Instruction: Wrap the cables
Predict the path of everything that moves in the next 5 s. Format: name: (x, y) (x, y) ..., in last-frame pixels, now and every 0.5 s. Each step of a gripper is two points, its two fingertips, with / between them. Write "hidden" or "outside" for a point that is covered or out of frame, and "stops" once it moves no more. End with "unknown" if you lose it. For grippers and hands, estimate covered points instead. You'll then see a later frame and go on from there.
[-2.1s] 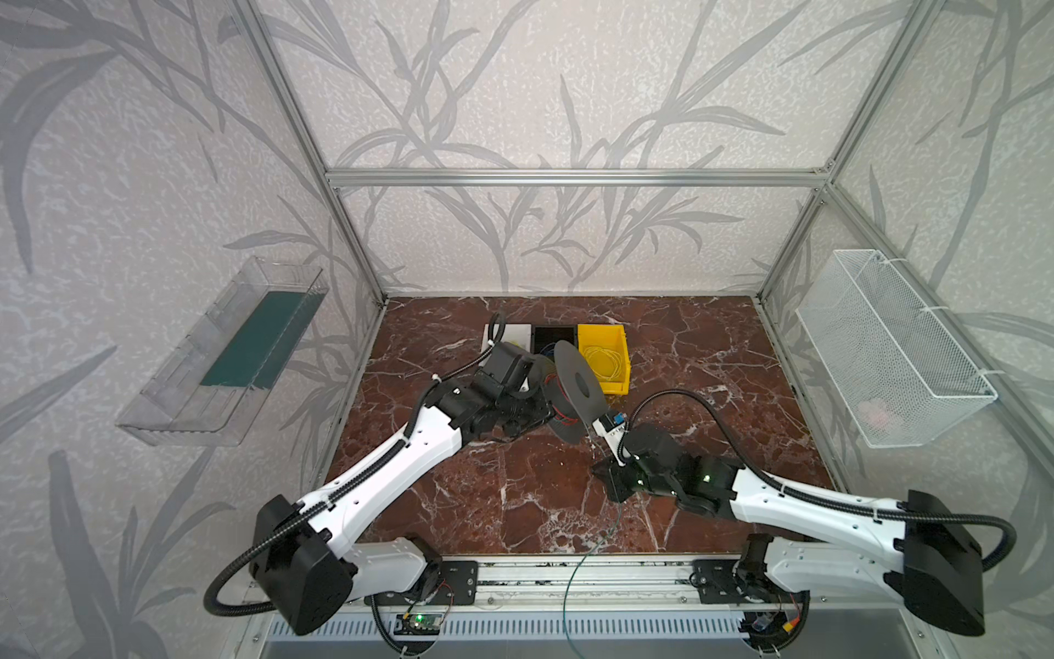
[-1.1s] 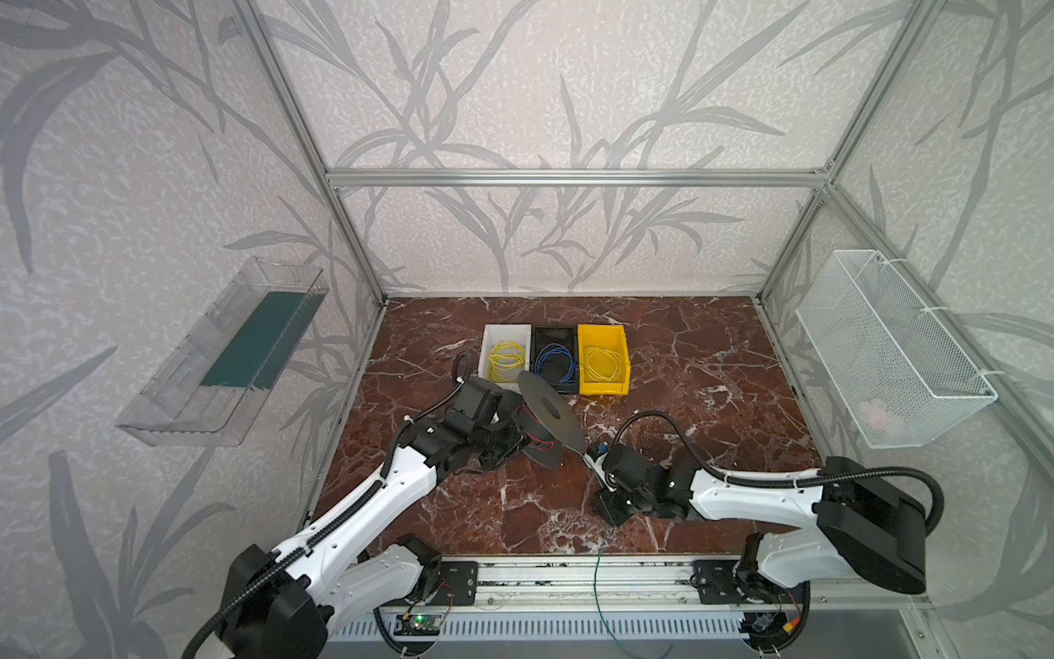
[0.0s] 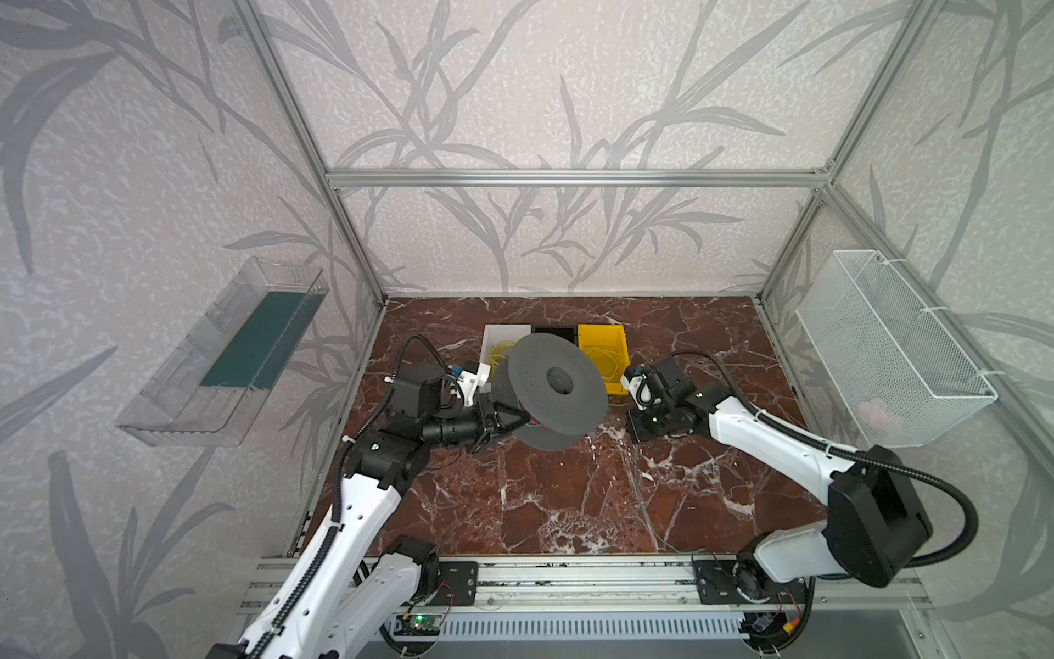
gray cable spool: (550, 390) (555, 410) (562, 420) (579, 407) (591, 422) (600, 423) (607, 424) (614, 427) (588, 420) (567, 440) (565, 453)
thin green cable: (632, 438) (615, 428) (600, 418) (595, 420) (590, 455) (585, 473) (610, 451) (626, 450) (625, 424) (626, 420) (635, 428)
robot's left gripper: (527, 418)/(527, 417) (542, 446)/(542, 446) (534, 423)/(535, 424) (548, 401)/(549, 401) (556, 430)/(556, 431) (566, 425)/(567, 425) (578, 425)/(578, 425) (596, 429)/(597, 429) (571, 427)/(572, 427) (564, 452)/(564, 452) (556, 464)/(556, 464)
robot's right gripper: (629, 428)/(629, 428) (633, 399)/(633, 399) (611, 403)/(611, 403) (593, 398)/(593, 398) (597, 431)/(598, 431) (596, 444)/(599, 444) (607, 458)/(607, 458) (619, 464)/(619, 464) (657, 414)/(666, 409) (678, 395)/(702, 392) (672, 384)/(698, 385)

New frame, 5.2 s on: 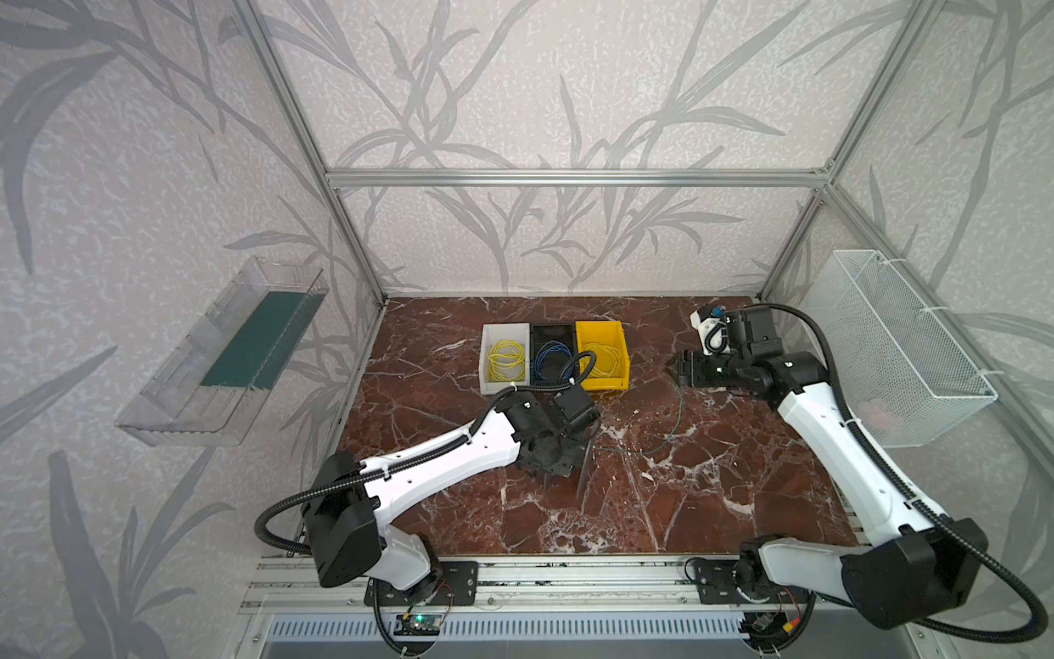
gray cable spool: (565, 456) (566, 459) (567, 460) (567, 460) (567, 460) (567, 460) (568, 453) (570, 444) (570, 435) (567, 393) (579, 344)
thin green cable: (639, 432) (639, 429) (635, 425) (634, 423) (636, 421) (632, 412) (612, 394) (610, 386) (607, 388) (589, 401) (610, 403)
robot's left gripper: (555, 464)/(555, 464) (553, 465)/(553, 465) (551, 465)/(551, 466) (551, 464)/(552, 464) (550, 464)/(551, 464) (550, 464)/(551, 464) (557, 460)/(558, 460) (555, 458)/(556, 458) (557, 451)/(558, 451) (552, 422)/(553, 422) (564, 372)/(565, 371)
robot's right gripper: (666, 367)/(692, 367) (661, 372)/(683, 371) (659, 391)/(675, 388) (667, 399)/(683, 395) (671, 400)/(671, 400) (644, 335)/(645, 335) (605, 304)/(605, 304) (605, 310)/(605, 310) (583, 319)/(583, 319) (588, 422)/(588, 422) (643, 482)/(643, 482)

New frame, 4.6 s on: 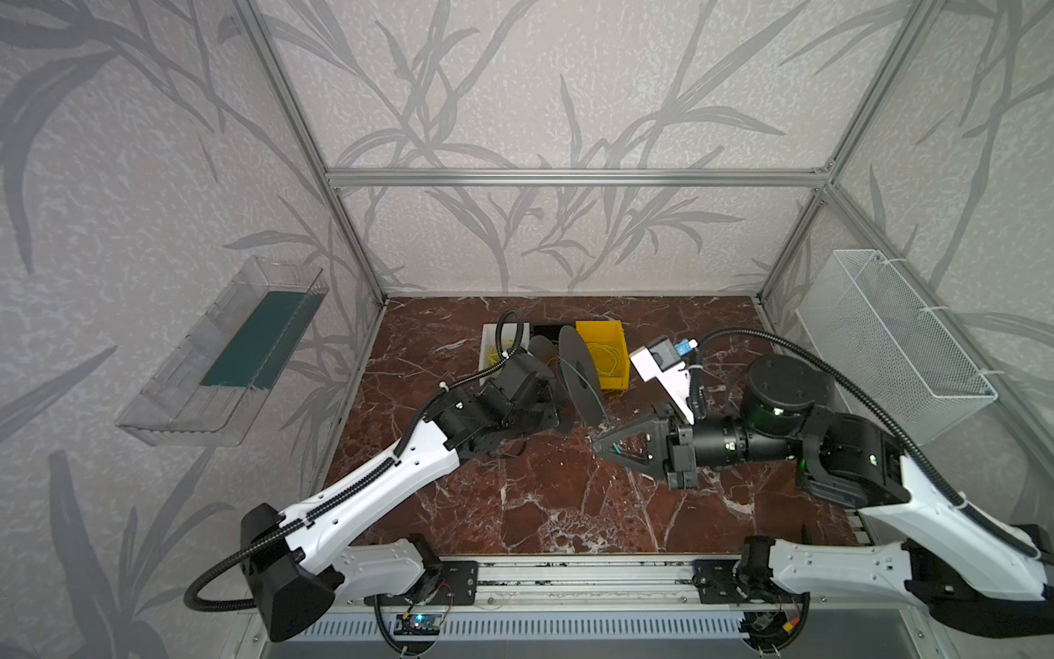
gray cable spool: (567, 379) (583, 331) (598, 331) (596, 350) (586, 350) (583, 362) (590, 397) (598, 420) (598, 426) (599, 434) (592, 454)
thin green cable: (583, 405) (619, 402) (648, 403) (672, 415) (656, 415) (635, 407) (620, 393) (610, 409) (601, 421) (599, 433) (592, 453)
robot's left gripper: (553, 409)/(554, 409) (570, 360)/(570, 360) (582, 360)/(582, 360) (564, 379)/(564, 378) (550, 383)/(550, 383) (549, 387)/(549, 387) (547, 411)/(547, 411) (576, 453)/(577, 453) (570, 431)/(570, 431) (579, 441)/(580, 441) (575, 449)/(576, 449)
robot's right gripper: (593, 449)/(594, 449) (649, 485)/(649, 485) (720, 476)/(720, 476) (753, 452)/(753, 452) (727, 440)/(727, 440) (653, 427)/(653, 427) (668, 365)/(669, 365) (630, 329)/(630, 329) (601, 388)/(601, 388) (587, 406)/(587, 406) (589, 418)/(589, 418)

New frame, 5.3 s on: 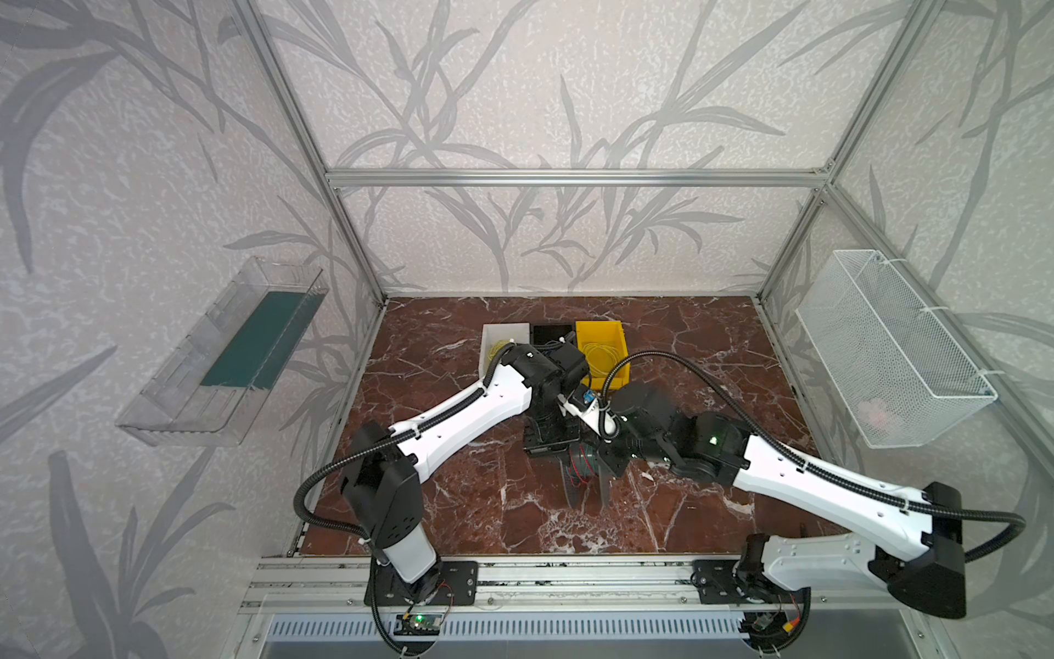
gray cable spool: (586, 468) (595, 468) (619, 452) (653, 440) (647, 417) (631, 390) (614, 388) (596, 420) (587, 437) stops
thin green cable: (586, 466) (595, 468) (619, 453) (650, 446) (644, 424) (627, 397) (612, 393) (595, 422) (586, 438) stops
robot's left gripper: (568, 462)/(569, 461) (583, 463)/(583, 462) (603, 451)/(603, 451) (632, 452)/(633, 452) (633, 442)/(633, 442) (618, 413)/(618, 413) (600, 403)/(601, 402) (577, 442)/(578, 441) (565, 461)/(565, 461) (531, 480)/(550, 473) (483, 434)/(524, 424)
robot's right gripper: (581, 440)/(581, 440) (587, 456)/(587, 456) (616, 446)/(616, 446) (653, 452)/(653, 452) (655, 442)/(655, 442) (646, 446)/(655, 447) (647, 433)/(665, 428) (611, 402)/(649, 382) (613, 385)/(655, 364) (616, 383)/(656, 364) (628, 367)/(670, 354)

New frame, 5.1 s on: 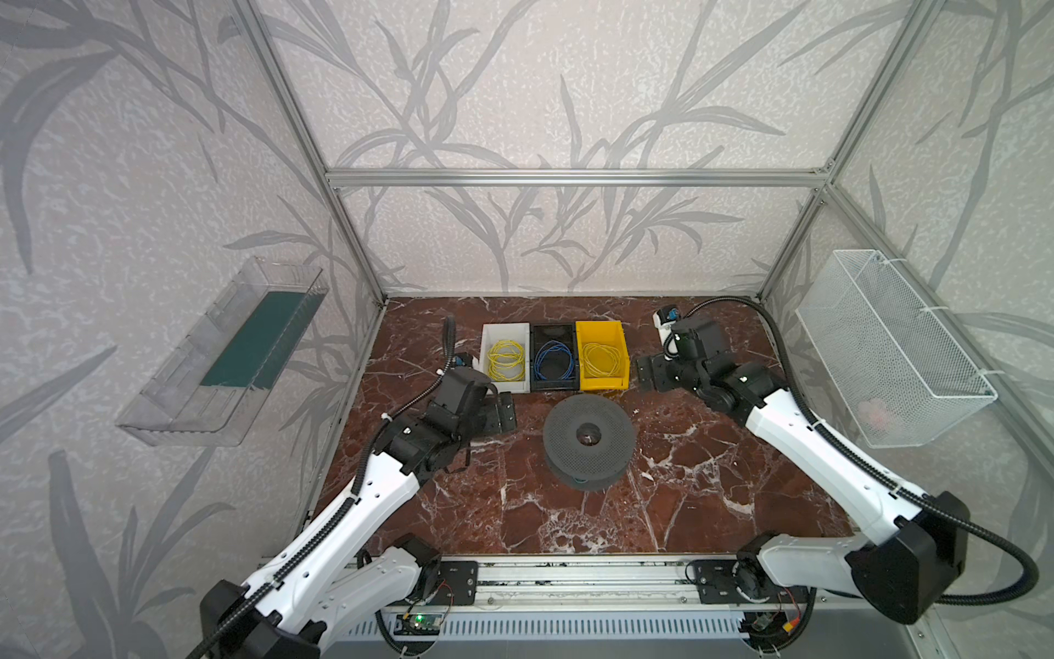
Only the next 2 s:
robot's left gripper: (471, 412)/(513, 404) (398, 394)/(441, 383) (400, 397)/(439, 386) (406, 389)/(445, 379) (408, 387)/(448, 379)
robot's right gripper: (636, 364)/(677, 353) (694, 373)/(738, 372) (685, 397)/(725, 396) (680, 382)/(719, 380) (680, 384)/(718, 382)

